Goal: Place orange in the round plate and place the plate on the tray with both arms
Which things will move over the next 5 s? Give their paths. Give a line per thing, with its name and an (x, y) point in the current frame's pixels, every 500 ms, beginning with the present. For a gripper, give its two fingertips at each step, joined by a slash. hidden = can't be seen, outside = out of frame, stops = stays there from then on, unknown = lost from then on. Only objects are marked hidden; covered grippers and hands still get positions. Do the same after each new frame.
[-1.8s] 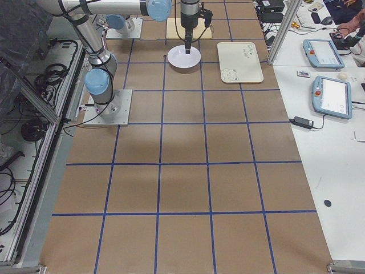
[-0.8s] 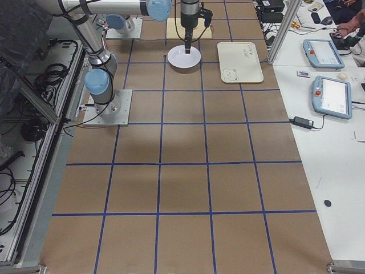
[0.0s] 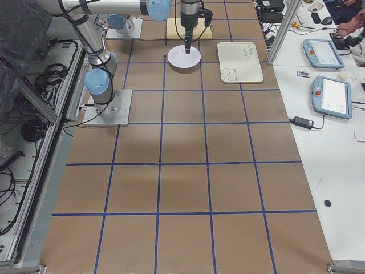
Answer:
orange: hidden hidden hidden hidden hidden hidden (180, 49) (179, 56) stops
robot's left gripper: outside/(200, 5) (198, 10)/(198, 18) (192, 18)/(190, 24) (189, 22)/(187, 27) (193, 20)/(190, 25) (188, 32)/(187, 38) (179, 47)/(178, 53) (178, 53)/(176, 60) (182, 49)/(181, 56) (185, 30)/(184, 37) outside/(188, 6)
robot's right gripper: (189, 42)/(188, 53) (189, 42)/(188, 53) (189, 42)/(188, 53) (189, 42)/(188, 53) (189, 42)/(188, 53) (189, 43)/(188, 54) (189, 43)/(188, 54) (189, 43)/(188, 54) (191, 45)/(189, 57) (198, 52)/(197, 64) (202, 53)/(201, 67)

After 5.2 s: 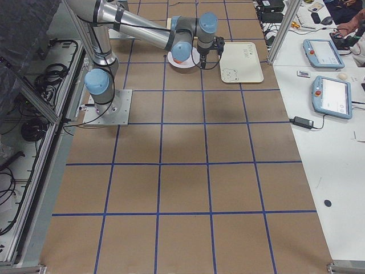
orange: (179, 57) hidden hidden hidden (179, 57) (181, 54) (185, 53) (188, 50) (188, 46) (194, 41) (203, 37)
white round plate: (184, 56) (184, 56) (184, 56) (184, 56) (184, 56) (184, 55) (184, 54) (185, 52) (187, 49) (193, 45) (203, 41)
robot's right gripper: (202, 53)/(201, 67) (199, 57)/(200, 71) (196, 58)/(198, 72) (194, 56)/(195, 70) (193, 58)/(193, 69) (193, 60)/(194, 66) (193, 61)/(193, 63) (196, 58)/(196, 60) (197, 52)/(198, 53) (199, 47)/(199, 49) (213, 46)/(213, 48)

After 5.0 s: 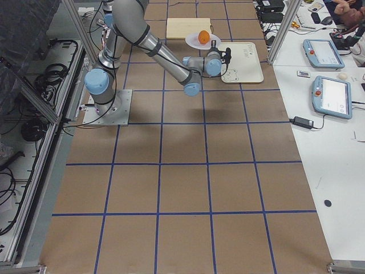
orange: (204, 37) (221, 40) (231, 45) (234, 49) (235, 51) (234, 53) (232, 54) hidden (233, 54) stops
white round plate: (203, 41) (221, 44) (230, 49) (233, 53) (234, 56) (235, 58) stops
robot's right gripper: (214, 46)/(214, 47) (233, 48)/(232, 49) (242, 53)/(242, 54) (244, 58)/(244, 59) (245, 60)/(245, 61) (245, 62)/(245, 63) (248, 59)/(248, 70) (251, 58)/(251, 71) (240, 52)/(239, 66) (215, 47)/(213, 60) (204, 41)/(202, 53)

